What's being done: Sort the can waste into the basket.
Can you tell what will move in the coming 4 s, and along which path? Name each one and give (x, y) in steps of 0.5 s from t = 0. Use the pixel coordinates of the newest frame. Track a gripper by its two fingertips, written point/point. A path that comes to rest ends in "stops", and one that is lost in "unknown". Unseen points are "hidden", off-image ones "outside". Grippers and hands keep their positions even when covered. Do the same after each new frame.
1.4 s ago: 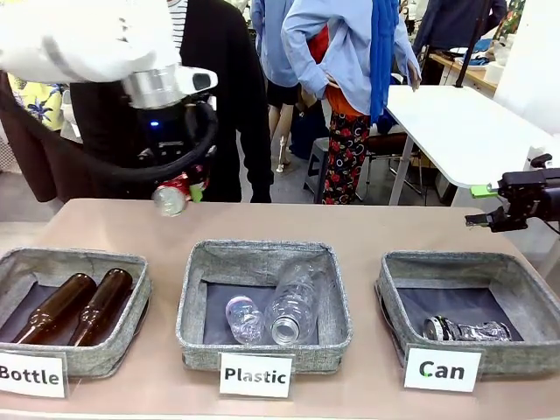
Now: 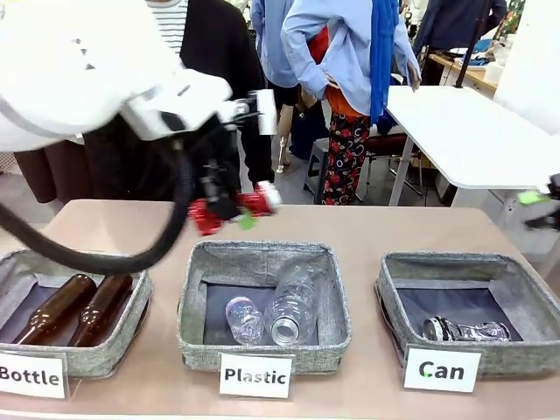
crushed red can: (235, 208) (329, 218) (423, 229) (467, 254) (480, 301) (465, 313) (458, 313) stops
robot's left gripper: (238, 226)/(238, 217) (410, 212)/(409, 201) (475, 248)/(471, 238) (481, 256)/(470, 228) (482, 255)/(470, 222) (453, 232)/(441, 200) (320, 150)/(304, 133) (131, 168)/(133, 178) (111, 171)/(110, 193)
robot's right gripper: (514, 224)/(511, 198) outside outside outside outside outside (483, 180)/(485, 160) (408, 227)/(398, 192) (409, 233)/(397, 195)

